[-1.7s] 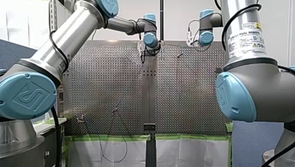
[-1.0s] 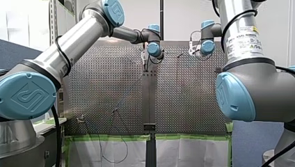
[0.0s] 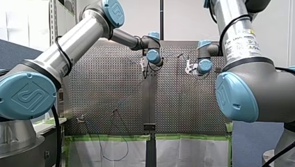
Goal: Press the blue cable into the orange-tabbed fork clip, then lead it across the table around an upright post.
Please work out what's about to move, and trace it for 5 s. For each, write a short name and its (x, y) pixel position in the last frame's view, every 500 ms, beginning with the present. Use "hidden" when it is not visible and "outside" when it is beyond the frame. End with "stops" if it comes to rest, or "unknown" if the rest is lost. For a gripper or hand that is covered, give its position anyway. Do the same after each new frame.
blue cable: (128, 101) (130, 99) (133, 95) (139, 89) (143, 86) (146, 83) (148, 82) stops
robot's left gripper: (160, 63) (161, 63) (160, 63) (160, 63) (159, 63) (159, 63) (159, 63) (159, 64) (162, 64) (165, 61) (170, 54)
robot's right gripper: (200, 71) (199, 82) (199, 94) (201, 106) (205, 118) (211, 131) (217, 140) stops

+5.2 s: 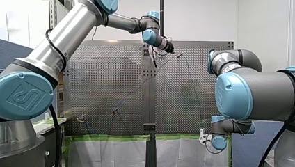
robot's left gripper: (173, 49) (175, 47) (171, 55) (173, 49) (176, 48) (173, 49) (172, 49) (172, 49) (171, 49) (169, 44) (160, 34)

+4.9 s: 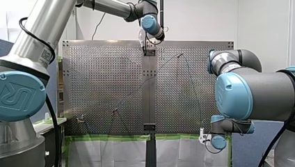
robot's left gripper: (162, 36) (157, 26) (151, 16) (145, 15) (146, 37) (145, 56) (140, 66) (134, 82) (128, 95) (126, 90) (126, 90)

